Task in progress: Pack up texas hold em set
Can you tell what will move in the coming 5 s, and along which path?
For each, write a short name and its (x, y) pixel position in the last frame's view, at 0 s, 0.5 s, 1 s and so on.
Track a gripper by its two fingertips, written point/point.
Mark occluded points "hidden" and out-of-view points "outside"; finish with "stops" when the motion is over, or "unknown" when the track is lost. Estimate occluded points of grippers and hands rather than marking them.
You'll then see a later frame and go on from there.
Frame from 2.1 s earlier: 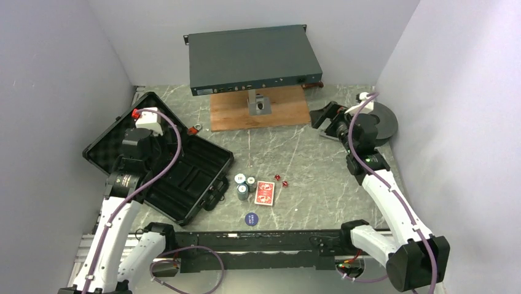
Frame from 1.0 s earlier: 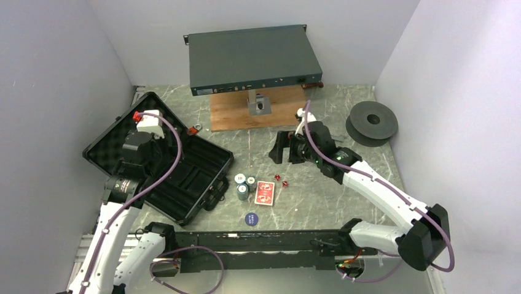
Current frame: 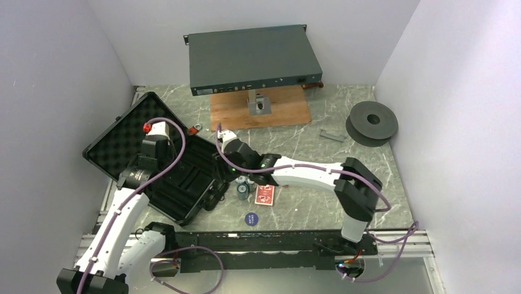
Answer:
robot's left gripper: (175, 163)/(179, 162) (175, 171)/(179, 170) (172, 170)/(176, 169) (172, 170)/(177, 169) (173, 171)/(177, 170) (165, 170)/(188, 165) (170, 168)/(193, 166) stops
robot's right gripper: (213, 176)/(220, 172) (212, 181)/(215, 180) (211, 180)/(213, 179) (216, 183)/(220, 182) (215, 177)/(223, 174) (225, 179)/(241, 171) (233, 186)/(254, 181) (236, 192)/(257, 189) (232, 191)/(249, 189) (236, 190)/(249, 189) (237, 190)/(249, 189)

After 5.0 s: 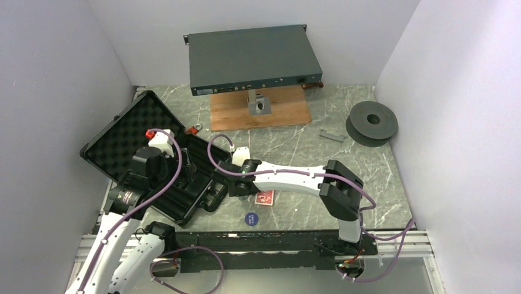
green poker chip stack: hidden hidden (243, 199) (235, 193) (233, 180) (233, 165) (234, 164) (230, 162) (228, 163) (228, 163) (226, 159)
robot's left gripper: (173, 168)/(195, 167) (173, 168)/(195, 168) (174, 167)/(197, 168) (189, 161)/(207, 172) (209, 165)/(217, 179) (222, 161)/(228, 173) (233, 159)/(238, 170) (235, 158)/(240, 169) (232, 159)/(237, 169) (229, 164)/(234, 174) (224, 159)/(232, 166)
robot's right gripper: (237, 190)/(249, 189) (238, 190)/(248, 188) (238, 196)/(247, 193) (230, 191)/(240, 187) (240, 167)/(249, 163) (234, 158)/(243, 154) (234, 161)/(243, 157) (229, 162)/(238, 159) (227, 162)/(236, 158) (222, 145)/(241, 138) (250, 125)/(276, 119)

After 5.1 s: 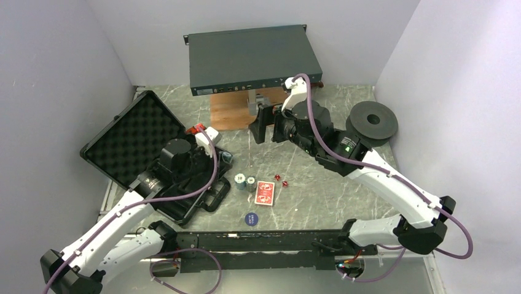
green poker chip stack: (225, 158) hidden hidden (191, 150) (193, 148) stops
robot's left gripper: (224, 159)/(231, 165) (210, 153)/(220, 154) (192, 151)/(202, 147) (185, 152)/(192, 145) (188, 145)/(193, 136) (189, 145)/(195, 137) (191, 145)/(196, 137) (191, 143)/(196, 135) (189, 148)/(198, 134) (185, 140)/(193, 127) (165, 145)/(180, 127)
robot's right gripper: (250, 125)/(277, 118) (251, 127)/(277, 120) (265, 133)/(291, 128) (270, 134)/(297, 129) (273, 138)/(300, 133) (275, 140)/(301, 135) (274, 141)/(301, 136) stops

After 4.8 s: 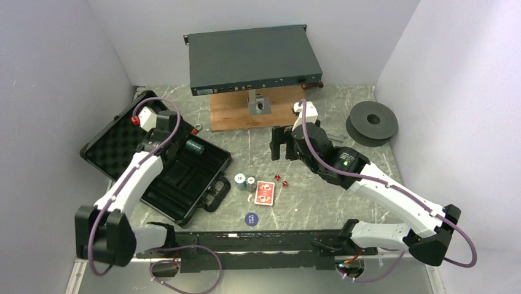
robot's left gripper: (174, 143)/(186, 126) (161, 146)/(182, 133) (180, 161)/(202, 160) (180, 166)/(201, 166) (176, 167)/(199, 166) (178, 168)/(200, 168) (177, 167)/(200, 167) (179, 167)/(200, 168) (179, 167)/(200, 168) (181, 167)/(200, 168) (184, 168)/(198, 168)
robot's right gripper: (272, 144)/(298, 139) (266, 149)/(291, 141) (250, 172)/(266, 153) (248, 187)/(259, 164) (247, 191)/(255, 168) (249, 188)/(257, 169) (249, 190)/(255, 173) (248, 191)/(253, 174) (246, 187)/(251, 173) stops

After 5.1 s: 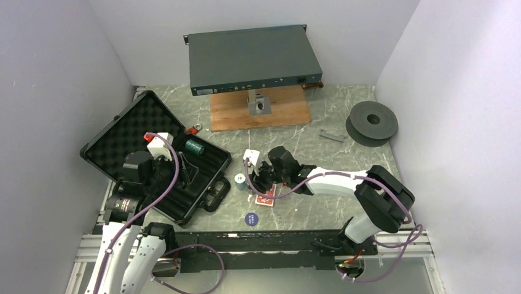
dark grey poker chip stack: (251, 184) (255, 185) (250, 175) (233, 180) (224, 181) (219, 178) (215, 176) (213, 174) (213, 174) (208, 172) (202, 174)
robot's left gripper: (184, 168)/(197, 168) (184, 167)/(200, 169) (193, 167)/(207, 171) (210, 174)/(218, 182) (213, 176)/(221, 186) (212, 175)/(224, 187) (213, 176)/(223, 185) (215, 178)/(220, 183) (213, 179)/(219, 184) (209, 178)/(216, 182) (199, 177)/(208, 175)
robot's right gripper: (248, 187)/(251, 178) (251, 183)/(255, 174) (247, 169)/(252, 162) (230, 171)/(234, 165) (219, 172)/(224, 167) (214, 173)/(218, 169) (210, 173)/(214, 169) (209, 172)/(214, 168) (209, 169)/(217, 159) (226, 157)/(241, 141) (238, 158)/(256, 142)

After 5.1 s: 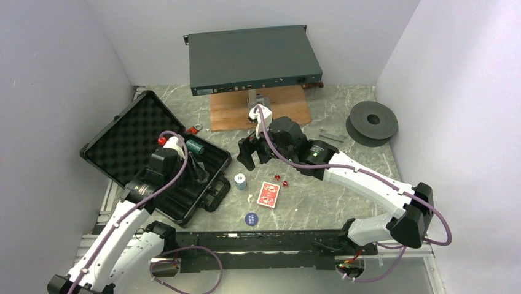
dark grey poker chip stack: (202, 174) (198, 168) (195, 164) (205, 161) (210, 157) stops
robot's left gripper: (199, 177)/(207, 174) (194, 171)/(202, 165) (192, 167)/(197, 159) (203, 160)/(208, 152) (208, 159)/(213, 151) (209, 156)/(213, 148) (208, 157)/(213, 149) (206, 157)/(215, 143) (197, 146)/(208, 129) (178, 147)/(197, 134) (150, 159)/(176, 154)
robot's right gripper: (238, 157)/(257, 141) (243, 155)/(262, 140) (246, 154)/(265, 139) (248, 152)/(268, 137) (250, 152)/(270, 137) (250, 152)/(271, 137) (250, 152)/(271, 137) (250, 153)/(271, 137) (251, 153)/(271, 138) (252, 155)/(272, 140) (250, 156)/(271, 143)

